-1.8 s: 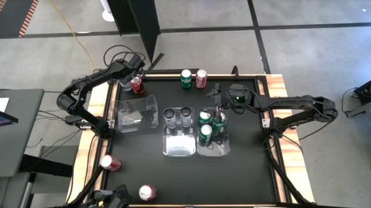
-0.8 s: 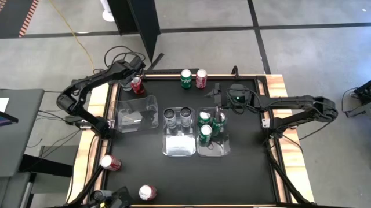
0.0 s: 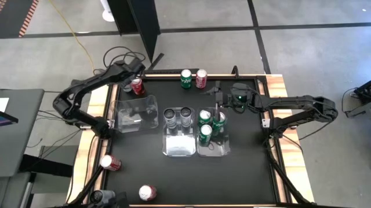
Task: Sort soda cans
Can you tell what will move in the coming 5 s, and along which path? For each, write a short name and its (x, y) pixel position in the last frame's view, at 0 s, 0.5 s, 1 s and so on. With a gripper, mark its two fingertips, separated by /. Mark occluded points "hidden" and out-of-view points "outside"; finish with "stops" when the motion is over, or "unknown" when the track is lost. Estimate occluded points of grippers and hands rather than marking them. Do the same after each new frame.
silver soda can: (126, 84) (124, 78) (124, 72) (142, 82) (156, 108) (168, 130) (170, 132) (170, 130) (170, 127) stops
left gripper: (131, 85)/(121, 80) (130, 81)/(120, 75) (129, 76)/(119, 69) (141, 87)/(142, 76) (154, 114)/(158, 102) (167, 136)/(171, 125) (170, 137)/(173, 126) (170, 136)/(172, 124) (170, 133)/(172, 122) stops
right gripper: (202, 94)/(207, 118) (200, 93)/(205, 116) (203, 98)/(202, 118) (199, 105)/(201, 122) (199, 115)/(201, 130) (199, 121)/(201, 135) stops

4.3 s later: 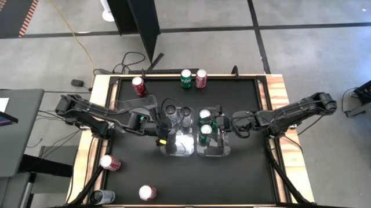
left gripper: (170, 132)/(172, 120) (170, 131)/(171, 120) (170, 131)/(171, 120) (170, 133)/(171, 117) (167, 130)/(166, 110) (156, 108)/(150, 90) (151, 98)/(142, 83) (148, 92)/(137, 79) (151, 100)/(142, 87) (154, 108)/(146, 94) (151, 126)/(148, 112)

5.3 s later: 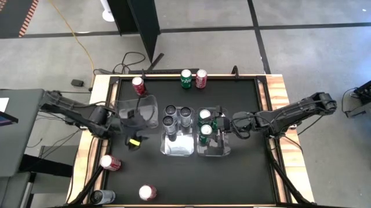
left gripper: (148, 138)/(148, 124) (131, 160)/(138, 149) (116, 180)/(128, 173) (127, 180)/(137, 172) (136, 186)/(146, 176) (143, 162)/(149, 151) (150, 138)/(151, 126) (154, 119)/(151, 107) (152, 106)/(146, 95) (151, 93)/(142, 83) (151, 89)/(139, 78)
right gripper: (199, 121)/(201, 135) (199, 121)/(201, 135) (199, 121)/(201, 135) (199, 121)/(201, 135) (199, 121)/(201, 135) (199, 121)/(201, 135) (199, 121)/(201, 135) (199, 114)/(201, 128) (197, 99)/(202, 110) (195, 83)/(203, 93) (186, 77)/(195, 85)

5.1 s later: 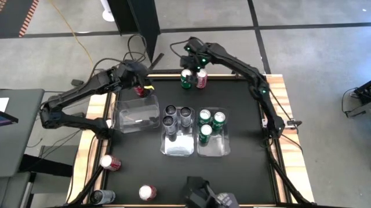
green soda can: (186, 79) (186, 79) (186, 79) (186, 79) (186, 79) (186, 80) (187, 83) (187, 76) (199, 85) (212, 117) (220, 132)
right gripper: (183, 77)/(193, 85) (183, 76)/(193, 83) (181, 76)/(193, 83) (181, 78)/(193, 83) (181, 78)/(192, 83) (181, 79)/(192, 83) (181, 81)/(192, 86) (182, 75)/(193, 80) (196, 81)/(205, 90) (212, 111)/(216, 123) (219, 127)/(220, 139)

